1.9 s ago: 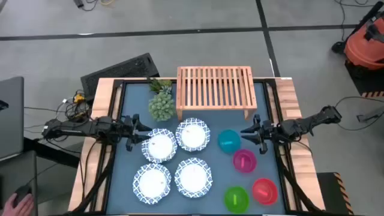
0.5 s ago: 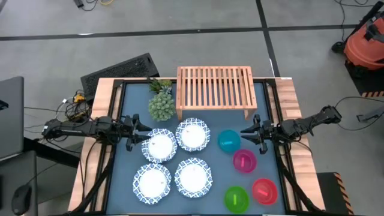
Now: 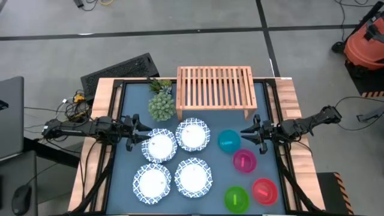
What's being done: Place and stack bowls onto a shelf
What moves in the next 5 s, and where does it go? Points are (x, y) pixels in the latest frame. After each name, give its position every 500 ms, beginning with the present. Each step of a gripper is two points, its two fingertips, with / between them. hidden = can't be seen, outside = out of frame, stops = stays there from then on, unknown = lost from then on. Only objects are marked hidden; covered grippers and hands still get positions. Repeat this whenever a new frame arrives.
teal bowl: (229, 141) (229, 141) (229, 141) (229, 141) (229, 141) (229, 141) (229, 141) (229, 141) (229, 141) (232, 141) (236, 130)
purple bowl: (244, 161) (244, 161) (244, 161) (244, 161) (244, 161) (244, 161) (244, 161) (244, 161) (244, 161) (248, 164) (250, 166)
robot's left gripper: (152, 131)/(151, 137) (152, 129)/(151, 134) (152, 123)/(151, 126) (141, 105)/(137, 106) (133, 97)/(128, 98) (134, 94)/(131, 96) (141, 99)/(142, 101) (142, 101)/(143, 103) (141, 100)/(143, 101) stops
robot's right gripper: (241, 137)/(240, 132) (241, 137)/(240, 132) (241, 137)/(240, 132) (242, 135)/(241, 132) (252, 123)/(249, 122) (249, 118)/(250, 115) (244, 128)/(249, 125) (232, 140)/(240, 136) (237, 140)/(244, 136) (239, 140)/(239, 140) (239, 130)/(239, 130)

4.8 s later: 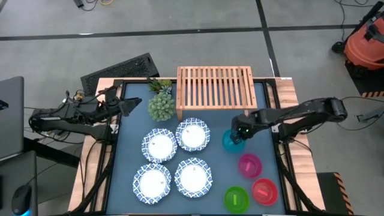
teal bowl: (234, 141) (239, 113) (244, 86) (244, 81) (242, 82) stops
purple bowl: (250, 166) (250, 166) (250, 166) (250, 166) (250, 166) (250, 166) (250, 166) (250, 166) (250, 165) (251, 162) (248, 142)
robot's right gripper: (240, 137)/(240, 137) (244, 106)/(244, 106) (251, 82)/(251, 82) (247, 81)/(247, 80) (246, 79)/(252, 77) (258, 95)/(265, 92) (256, 133)/(261, 131) (254, 155)/(257, 148) (253, 160)/(256, 152) (255, 157)/(255, 156) (253, 141)/(253, 141)

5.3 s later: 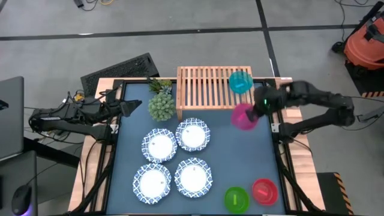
purple bowl: (244, 116) (244, 94) (243, 76) (242, 79) stops
red bowl: (265, 191) (265, 191) (265, 191) (265, 191) (265, 191) (265, 191) (265, 191) (265, 191) (265, 191) (265, 190) (261, 173)
robot's right gripper: (251, 112)/(252, 112) (251, 79)/(251, 79) (251, 75)/(251, 75) (248, 76)/(250, 75) (250, 75)/(254, 73) (256, 113)/(259, 109) (263, 157)/(263, 152) (263, 176)/(263, 170) (263, 183)/(262, 176) (264, 180)/(264, 178) (261, 164)/(261, 164)

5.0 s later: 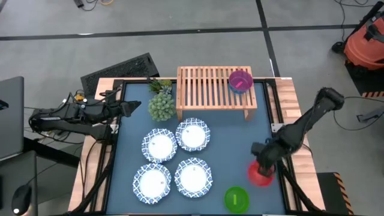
red bowl: (261, 173) (250, 114) (244, 76) (243, 75) (242, 77) stops
green bowl: (236, 199) (236, 199) (236, 199) (236, 199) (236, 199) (236, 199) (236, 199) (236, 199) (236, 199) (237, 199) (244, 196)
robot's right gripper: (261, 164)/(261, 164) (248, 103)/(248, 103) (249, 69)/(250, 69) (249, 74)/(249, 74) (249, 76)/(250, 76) (248, 75)/(253, 74) (253, 90)/(258, 87) (252, 145)/(255, 140) (244, 177)/(245, 171) (243, 193)/(244, 186) (245, 188)/(246, 186)

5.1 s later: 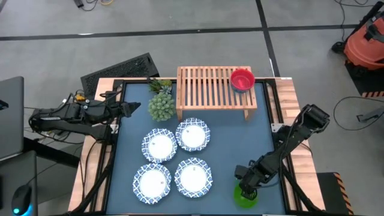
green bowl: (246, 195) (241, 156) (241, 110) (245, 83) (246, 74) (245, 76) stops
robot's right gripper: (246, 185)/(246, 185) (245, 160)/(245, 160) (245, 108)/(245, 108) (251, 77)/(251, 77) (252, 74)/(252, 74) (250, 76)/(251, 75) (248, 75)/(253, 73) (245, 65)/(251, 63) (228, 106)/(232, 101) (224, 135)/(230, 133) (210, 141)/(215, 140)

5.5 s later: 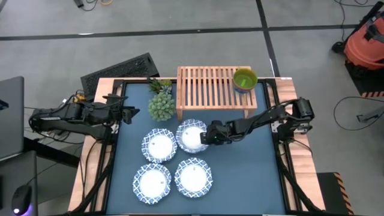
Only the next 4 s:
blue and white paper plate: (193, 136) (192, 137) (191, 137) (194, 95) (194, 85) (197, 86) stops
robot's right gripper: (204, 142)/(209, 142) (206, 140)/(206, 140) (206, 132)/(206, 132) (209, 92)/(209, 92) (209, 80)/(209, 80) (209, 79)/(210, 79) (209, 78)/(211, 77) (210, 73)/(215, 71) (196, 107)/(197, 100)

